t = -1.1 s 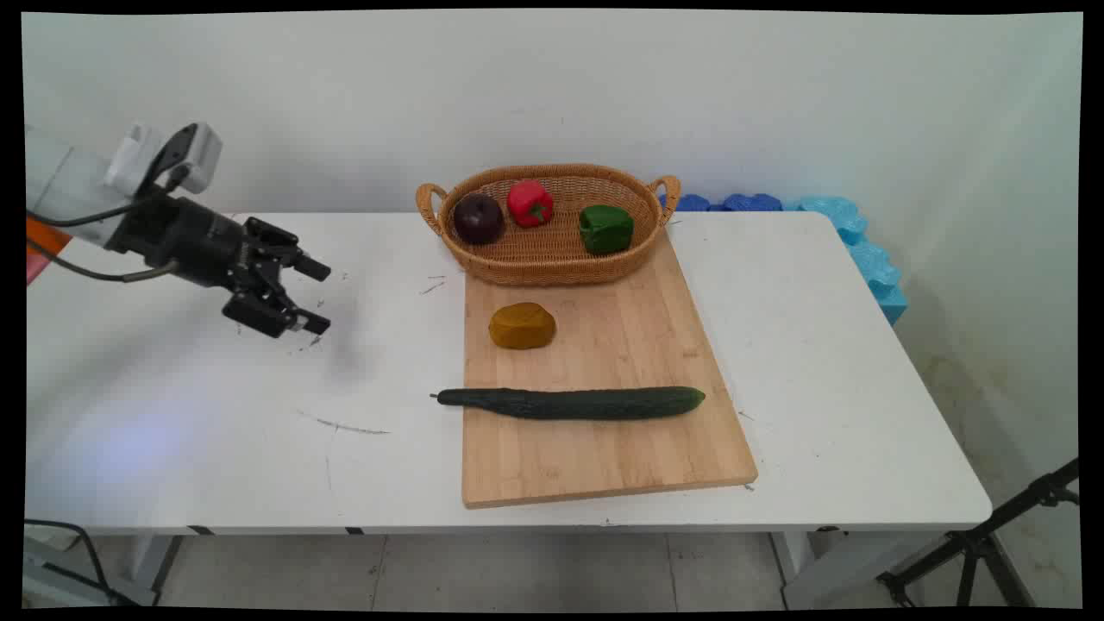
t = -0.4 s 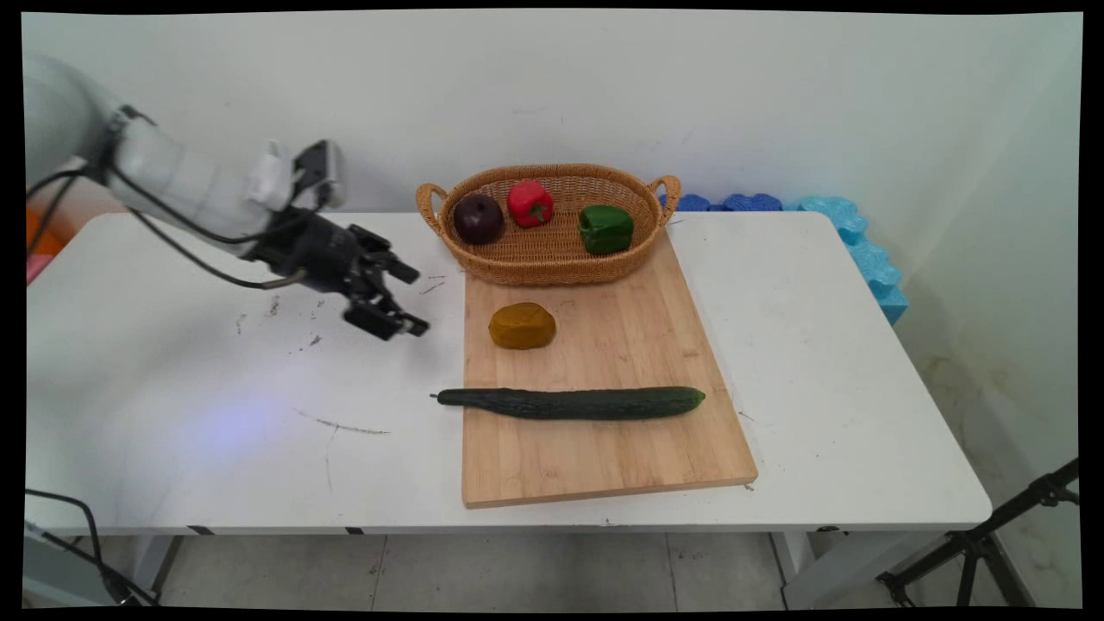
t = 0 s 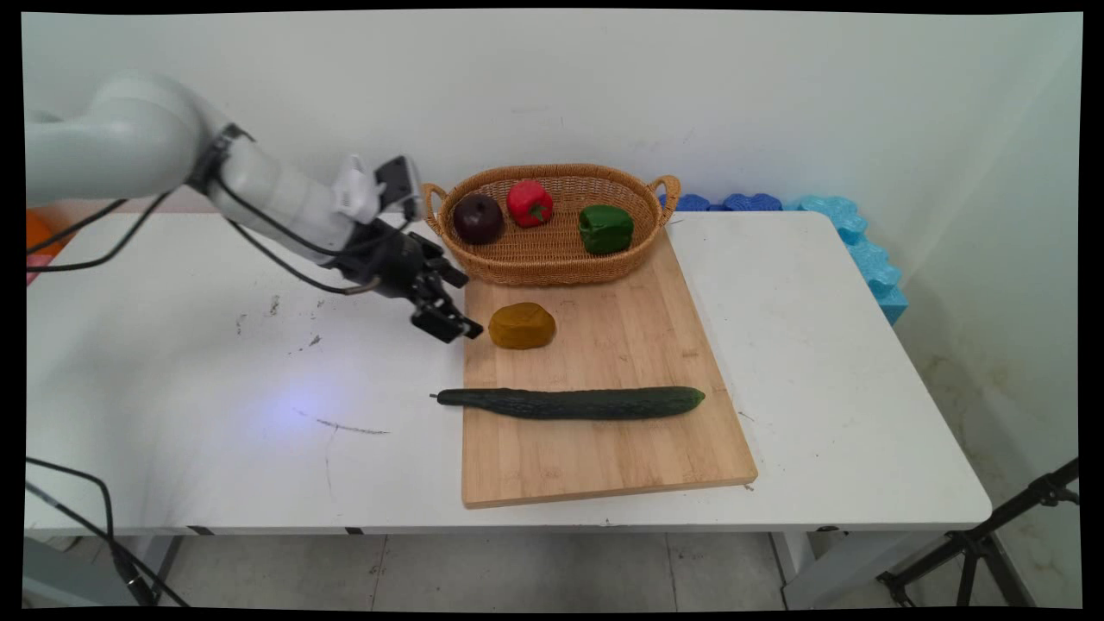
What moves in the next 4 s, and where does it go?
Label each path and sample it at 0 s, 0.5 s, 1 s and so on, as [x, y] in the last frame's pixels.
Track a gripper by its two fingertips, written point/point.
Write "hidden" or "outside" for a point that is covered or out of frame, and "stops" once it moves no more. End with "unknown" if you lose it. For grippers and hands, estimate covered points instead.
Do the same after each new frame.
brown kiwi fruit: [523, 326] [523, 326] [523, 326] [530, 320] [543, 294] [550, 251] [550, 223] [549, 227] [547, 231]
black robot gripper: [480, 331]/[466, 279] [510, 344]/[496, 294] [524, 348]/[514, 306] [535, 339]/[524, 304] [550, 310]/[537, 278] [557, 265]/[544, 235] [554, 238]/[544, 208] stops

